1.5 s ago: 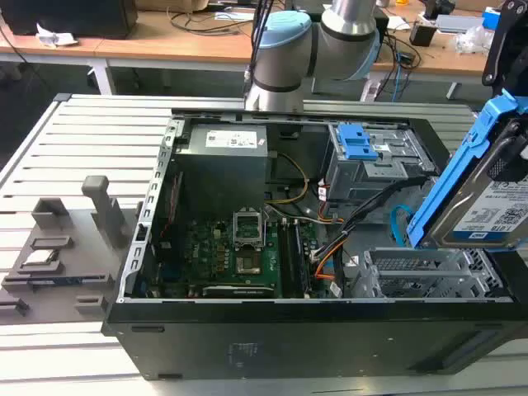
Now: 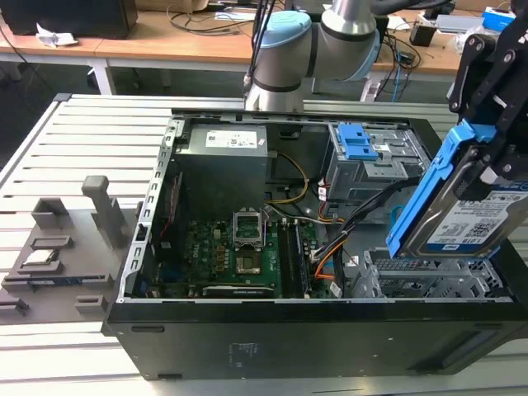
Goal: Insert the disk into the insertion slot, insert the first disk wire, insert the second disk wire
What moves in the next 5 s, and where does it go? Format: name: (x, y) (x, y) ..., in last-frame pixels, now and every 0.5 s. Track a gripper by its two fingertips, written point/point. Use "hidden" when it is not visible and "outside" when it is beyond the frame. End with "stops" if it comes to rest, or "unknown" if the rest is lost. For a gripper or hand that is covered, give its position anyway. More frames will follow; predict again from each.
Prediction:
hard disk in blue caddy: (475, 196) (471, 200) (467, 203) (462, 207) (458, 210) (454, 215) (450, 220) (446, 225) (443, 230) (439, 235) (437, 239)
gripper: (367, 194)/(375, 217) (362, 200)/(370, 223) (358, 202)/(366, 224) (357, 206)/(364, 228) (355, 208)/(363, 229) (354, 213)/(361, 235) (352, 219)/(359, 240) (350, 223)/(357, 244) (349, 227)/(356, 248) (348, 231)/(354, 252) (346, 235)/(353, 256)

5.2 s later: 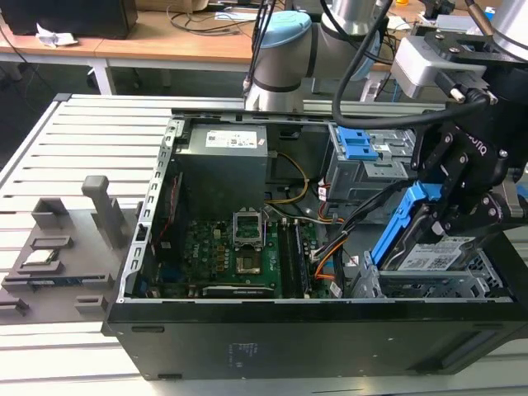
hard disk in blue caddy: (436, 240) (417, 265) (406, 280) stops
gripper: (346, 235)/(352, 256) (345, 232)/(354, 259) (347, 240)/(351, 252) (349, 246)/(349, 246) (349, 246)/(349, 246) (350, 246)/(350, 246) (361, 247)/(361, 247) (377, 239)/(377, 240) (379, 230)/(379, 230) (378, 220)/(378, 221) (374, 224)/(374, 224)

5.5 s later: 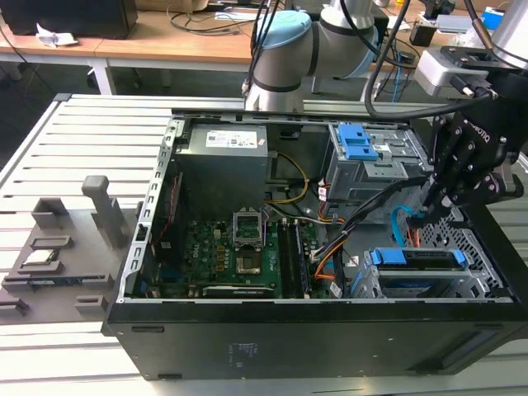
gripper: (372, 221)/(375, 228) (371, 220)/(376, 232) (370, 227)/(375, 239) (370, 227)/(375, 240) (372, 231)/(373, 236) (372, 231)/(373, 236) (373, 235)/(375, 239) (376, 244)/(378, 248) (378, 252)/(379, 257) (378, 255)/(380, 260) (380, 257)/(382, 262)

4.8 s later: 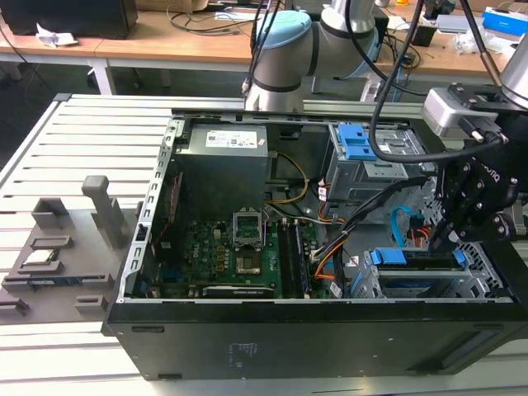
gripper: (380, 257)/(382, 261) (380, 258)/(382, 263) (380, 259)/(381, 264) (379, 262)/(381, 267) (378, 262)/(380, 268) (383, 249)/(387, 259) (392, 234)/(392, 235) (393, 231)/(393, 231) (393, 230)/(394, 231) (393, 230)/(394, 231) (390, 222)/(398, 240)

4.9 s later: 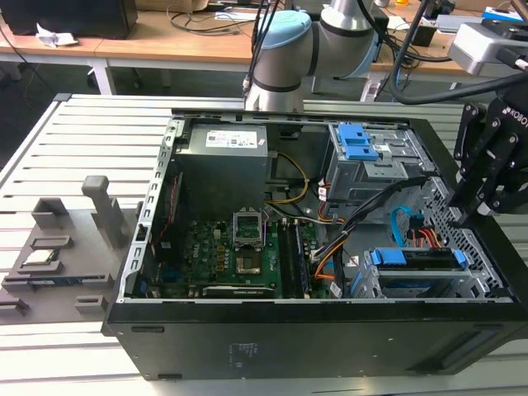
gripper: (391, 224)/(397, 238) (386, 222)/(394, 240) (369, 221)/(376, 238) (348, 231)/(354, 248) (348, 231)/(354, 249) (350, 238)/(352, 242) (350, 238)/(352, 242) (352, 243)/(353, 247) (353, 247)/(354, 251) stops

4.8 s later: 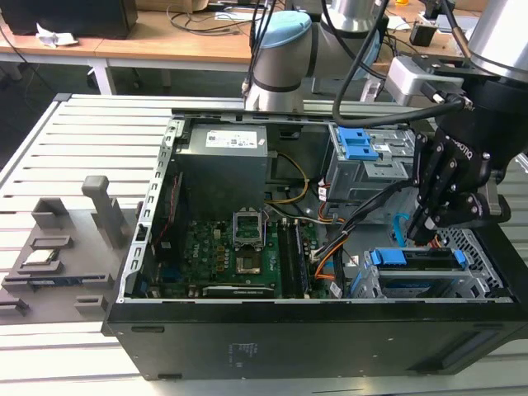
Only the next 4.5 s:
gripper: (353, 249)/(354, 253) (353, 251)/(355, 256) (356, 255)/(357, 259) (357, 255)/(358, 259) (356, 257)/(357, 261) (358, 258)/(359, 262) stops

